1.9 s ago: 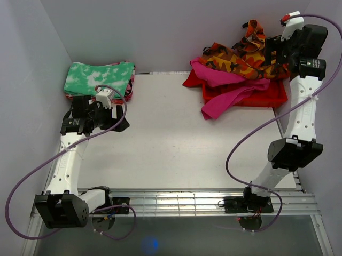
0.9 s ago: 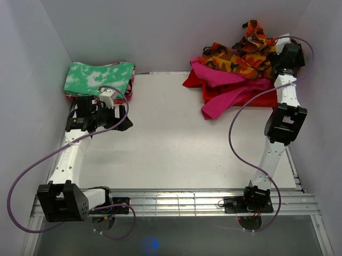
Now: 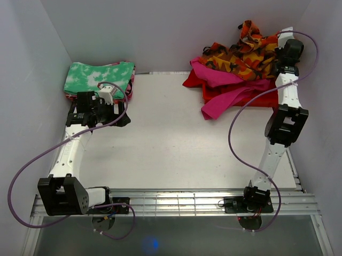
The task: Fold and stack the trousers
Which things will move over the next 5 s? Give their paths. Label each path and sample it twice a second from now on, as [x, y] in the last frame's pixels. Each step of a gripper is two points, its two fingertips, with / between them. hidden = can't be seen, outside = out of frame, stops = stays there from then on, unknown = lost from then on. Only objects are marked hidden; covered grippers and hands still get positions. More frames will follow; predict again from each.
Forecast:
orange camouflage trousers: [252, 57] [250, 57] [235, 60] [203, 71] [184, 111] [188, 133] [189, 134] [180, 128] [165, 123] [149, 123] [146, 125]
robot's left gripper: [115, 118]/[130, 120] [117, 117]/[131, 119] [117, 114]/[132, 115] [118, 103]/[132, 106] [126, 121]/[138, 128] [132, 142]/[139, 150] [144, 153]/[149, 161] [145, 155]/[145, 155] [99, 120]/[99, 120] [89, 128]/[89, 128] [89, 131]/[89, 131]
robot's right gripper: [290, 56]/[291, 56] [278, 52]/[279, 52] [265, 15]/[267, 15] outside [215, 43]/[216, 42] [223, 76]/[224, 75] [228, 77]/[229, 77] [230, 78]/[231, 78] [222, 79]/[223, 79] [196, 78]/[196, 77] [199, 104]/[202, 95]

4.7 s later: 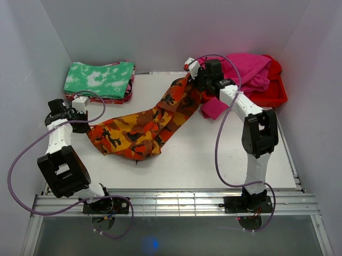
orange camouflage trousers: [147, 125] [145, 125] [145, 125] [140, 131] [149, 152] stops
robot's right gripper: [194, 85]/[195, 83] [200, 111]/[202, 101] [190, 113]/[191, 105] [188, 123]/[188, 122] [203, 169]/[203, 168] [207, 130]/[211, 120] [203, 140]/[207, 132] [202, 153]/[205, 142] [184, 159]/[186, 144] [184, 151]/[184, 148] [203, 128]/[203, 128]

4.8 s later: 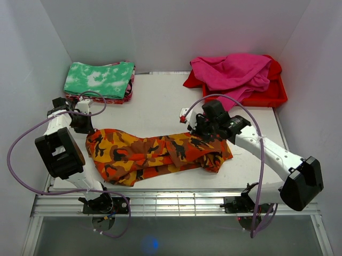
orange camouflage trousers: [152, 154] [152, 154] [152, 154] [155, 153] [165, 148] [168, 148] [168, 144] [163, 129] [163, 122] stops
robot's left gripper: [95, 132]/[95, 132] [94, 132]/[94, 132] [94, 132]/[94, 132] [94, 133]/[94, 133] [97, 134]/[97, 134] [93, 134]/[93, 134] [88, 124]/[88, 124] [78, 102]/[78, 102] [80, 96]/[91, 97] [80, 124]/[91, 124] [97, 145]/[103, 144]
robot's right gripper: [193, 134]/[193, 134] [198, 141]/[204, 127] [186, 157]/[187, 149] [193, 138]/[193, 138] [218, 129]/[219, 129] [221, 133]/[221, 133] [254, 115]/[254, 115] [279, 101]/[279, 101] [267, 101]/[280, 102] [234, 126]/[246, 117] [208, 161]/[211, 149]

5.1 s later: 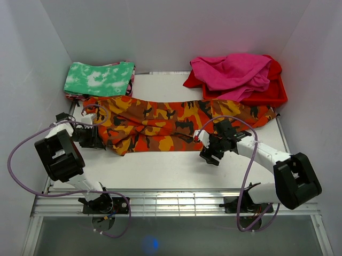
orange camouflage trousers: [166, 122] [166, 122] [166, 122] [169, 124] [177, 130] [179, 132] [179, 132] [180, 130] [178, 125] [178, 127] [175, 127]
robot's left gripper: [98, 146]/[104, 146] [97, 147]/[105, 149] [101, 146]/[106, 148] [98, 135]/[98, 135] [92, 142]/[98, 145] [93, 132]/[100, 131] [101, 125]/[103, 123] [91, 115]/[91, 115] [76, 105]/[76, 105] [84, 109]/[84, 109] [79, 116]/[92, 117]
robot's right gripper: [207, 162]/[210, 149] [203, 155]/[207, 142] [202, 147]/[202, 146] [205, 138]/[205, 138] [215, 146]/[215, 146] [215, 152]/[215, 151] [216, 153]/[216, 152] [227, 149]/[227, 149] [253, 154]/[253, 154] [262, 147]/[262, 146] [257, 136]/[265, 129]

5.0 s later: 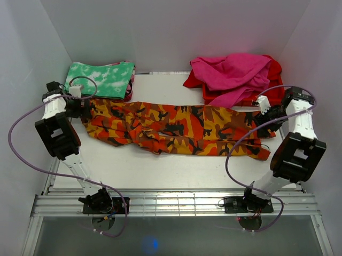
orange camouflage trousers: [175, 127] [174, 127] [174, 127] [173, 128] [174, 128] [171, 127] [167, 126] [165, 126] [163, 125] stops
robot's left gripper: [79, 116]/[92, 117] [126, 111]/[132, 127] [158, 136]/[154, 151] [154, 150]/[149, 156] [161, 136]/[161, 136] [151, 130]/[151, 130] [149, 132]/[150, 132] [139, 121]/[145, 124] [137, 129]/[140, 141] [160, 138]/[158, 149] [156, 149]/[156, 149]
robot's right gripper: [257, 137]/[265, 129] [248, 165]/[255, 154] [249, 155]/[252, 151] [248, 150]/[249, 149] [249, 149]/[249, 149] [249, 149]/[257, 139] [241, 156]/[247, 142] [239, 151]/[239, 151] [239, 136]/[239, 136] [242, 124]/[242, 124] [245, 121]/[245, 120]

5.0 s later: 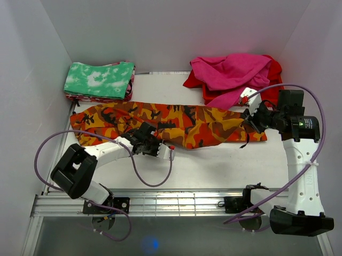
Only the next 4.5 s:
orange camouflage trousers: [161, 124] [165, 132] [165, 133] [163, 132] [163, 131] [162, 131] [163, 130] [162, 130] [162, 130] [166, 127]
robot's left gripper: [157, 148]/[157, 148] [151, 145]/[151, 145] [155, 117]/[155, 117] [142, 111]/[151, 120] [100, 145]/[111, 153] [100, 157]/[106, 162] [80, 136]/[81, 138] [98, 150]/[107, 159] [105, 148]/[113, 155] [89, 129]/[89, 129]
robot's right gripper: [244, 121]/[245, 120] [247, 150]/[247, 150] [250, 169]/[250, 169] [249, 157]/[249, 157] [248, 153]/[248, 153] [251, 154]/[251, 153] [255, 152]/[255, 152] stops

